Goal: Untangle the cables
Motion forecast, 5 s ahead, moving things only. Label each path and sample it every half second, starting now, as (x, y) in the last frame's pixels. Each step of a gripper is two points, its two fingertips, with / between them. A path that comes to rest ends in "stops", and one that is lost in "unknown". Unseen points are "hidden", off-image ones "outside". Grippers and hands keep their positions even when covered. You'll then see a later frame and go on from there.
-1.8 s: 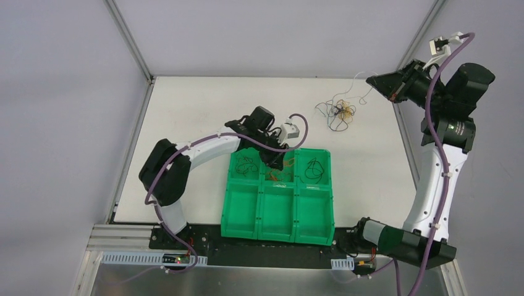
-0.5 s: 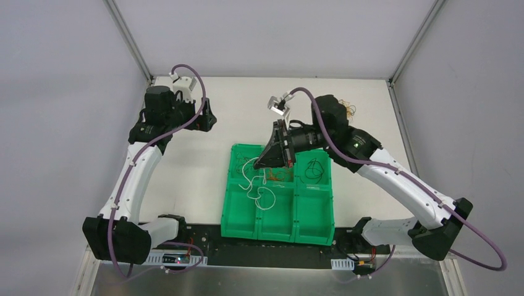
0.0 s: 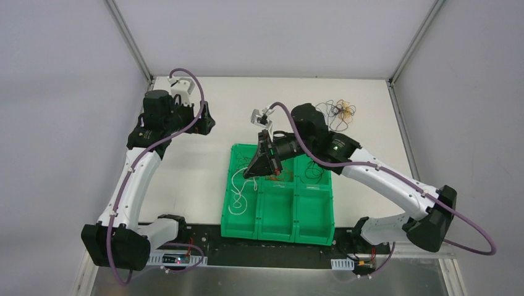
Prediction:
white cable: (241, 191) (242, 209) (239, 210) (237, 211) (237, 211) (238, 206) (242, 201) stops
robot's left gripper: (191, 116)/(215, 122) (192, 119)/(215, 124) (198, 119)/(220, 126) (213, 164)/(218, 175) (220, 187)/(223, 195) (225, 190)/(226, 193) (235, 181)/(235, 181) (242, 195)/(242, 196) (240, 183)/(239, 200) (235, 149)/(246, 170) (241, 117)/(258, 128)
robot's right gripper: (243, 176)/(243, 176) (245, 198)/(246, 194) (268, 146)/(276, 135) (279, 144)/(287, 137) (288, 147)/(297, 141) (290, 148)/(299, 142) (291, 149)/(301, 143) (294, 151)/(303, 145) (295, 152)/(304, 147) (314, 135)/(326, 133) (339, 107)/(354, 109)

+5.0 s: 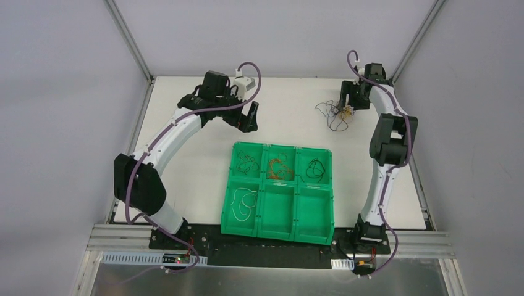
yellow cable: (346, 110) (328, 119) (303, 113) (295, 112) (297, 110) (302, 98) (284, 71) (264, 43) (211, 20) (256, 60) (296, 169)
dark blue cable: (333, 114) (317, 127) (299, 123) (292, 122) (293, 122) (301, 116) (304, 106) (309, 104) (322, 118) (323, 126) (324, 129)
black cable: (337, 115) (323, 128) (303, 126) (297, 127) (298, 126) (305, 118) (307, 110) (315, 116) (324, 119) (325, 127) (326, 131)
robot's left gripper: (241, 116)/(258, 128) (239, 106)/(255, 112) (268, 99)/(275, 103) (281, 96)/(286, 100) (286, 95)/(287, 95) (284, 65)/(284, 65) (264, 44)/(264, 44) outside outside (235, 16)/(236, 16) (290, 129)/(290, 129)
robot's right gripper: (339, 107)/(353, 108) (326, 116)/(326, 116) (296, 106)/(296, 106) (290, 109)/(290, 109) (290, 110)/(291, 109) (306, 102)/(306, 102) (311, 104)/(313, 103) (333, 123)/(333, 123) (344, 124)/(344, 124) (337, 128)/(351, 123) (336, 113)/(355, 108)

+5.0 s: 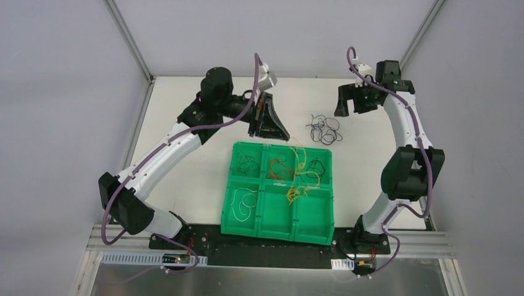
yellow cable: (300, 178) (276, 193) (276, 201) (285, 205) (276, 207) stops
dark blue cable: (324, 129) (324, 129) (324, 129) (324, 129) (324, 129) (324, 129) (318, 130) (299, 109) (285, 109) (287, 115) (292, 95)
black cable: (326, 131) (326, 131) (326, 131) (326, 131) (326, 131) (326, 131) (321, 131) (303, 111) (289, 112) (291, 119) (302, 120)
robot's left gripper: (291, 136)/(291, 136) (283, 178)/(283, 178) (285, 174)/(285, 175) (290, 180)/(290, 181) (277, 177)/(276, 178) (276, 166)/(274, 182) (258, 130)/(263, 144) (247, 110)/(255, 120) (264, 99)/(268, 116) (272, 106)/(272, 106) (271, 61)/(271, 62)
robot's right gripper: (336, 114)/(354, 110) (335, 125)/(354, 121) (336, 129)/(354, 125) (335, 132)/(354, 127) (336, 134)/(355, 129) (329, 137)/(344, 134) (313, 129)/(318, 128) (305, 108)/(305, 108) (291, 107)/(291, 107) (290, 114)/(290, 114) (315, 111)/(317, 109)

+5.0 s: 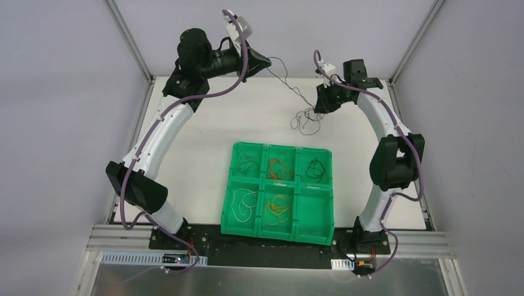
dark blue cable: (295, 96) (253, 73) (276, 67) (266, 59) (269, 54) (275, 47) (242, 36) (213, 38) (242, 54) (244, 72) (237, 70)
black cable: (307, 120) (241, 111) (285, 111) (259, 105) (270, 105) (292, 108) (309, 114) (318, 115) (319, 98) (320, 112) (312, 158)
robot's left gripper: (271, 60)/(271, 61) (263, 18)/(264, 19) (265, 16)/(266, 16) (270, 11)/(270, 11) (266, 8)/(267, 8) outside outside outside (229, 24)/(230, 24) (232, 38)/(233, 38) (233, 40)/(233, 40)
robot's right gripper: (315, 111)/(317, 110) (327, 124)/(333, 121) (290, 106)/(303, 98) (284, 111)/(284, 111) (272, 115)/(283, 104) (282, 107)/(282, 107) (315, 118)/(315, 118) (315, 119)/(315, 119) (312, 93)/(312, 93) (310, 107)/(310, 107) (307, 147)/(311, 144)

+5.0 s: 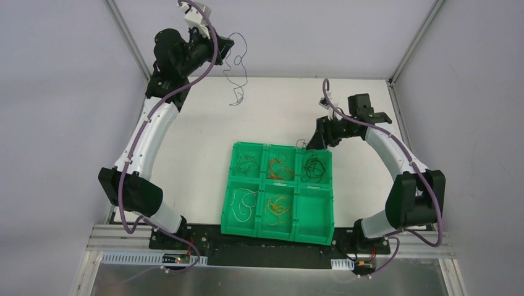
dark blue cable: (237, 70) (243, 74) (268, 87) (325, 139) (330, 174) (320, 187) (314, 191) (314, 198) (313, 208) (313, 212) (312, 215)
robot's left gripper: (233, 40)/(233, 40) (234, 41)/(234, 41) (272, 59)/(273, 59) (314, 104)/(314, 105) (332, 154)/(332, 155) (327, 160)/(328, 161) (320, 171)/(320, 172) (318, 189)/(318, 190) (320, 197)/(320, 198) (313, 190)/(313, 190) (316, 195)/(315, 201)
robot's right gripper: (306, 148)/(312, 145) (309, 149)/(315, 145) (306, 126)/(318, 120) (340, 106)/(359, 108) (343, 109)/(363, 111) (342, 112)/(363, 114) (342, 114)/(362, 115) (341, 117)/(362, 118) (340, 126)/(360, 126) stops

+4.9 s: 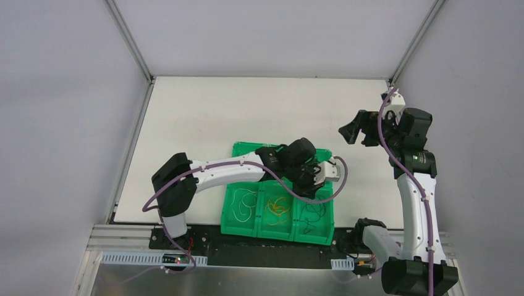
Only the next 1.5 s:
robot's left gripper: (316, 196)/(316, 198) (315, 178)/(313, 200) (238, 77)/(252, 86) (179, 120)/(198, 113)
robot's right gripper: (340, 129)/(361, 128) (339, 131)/(359, 131) (340, 117)/(360, 119) (338, 128)/(357, 133)

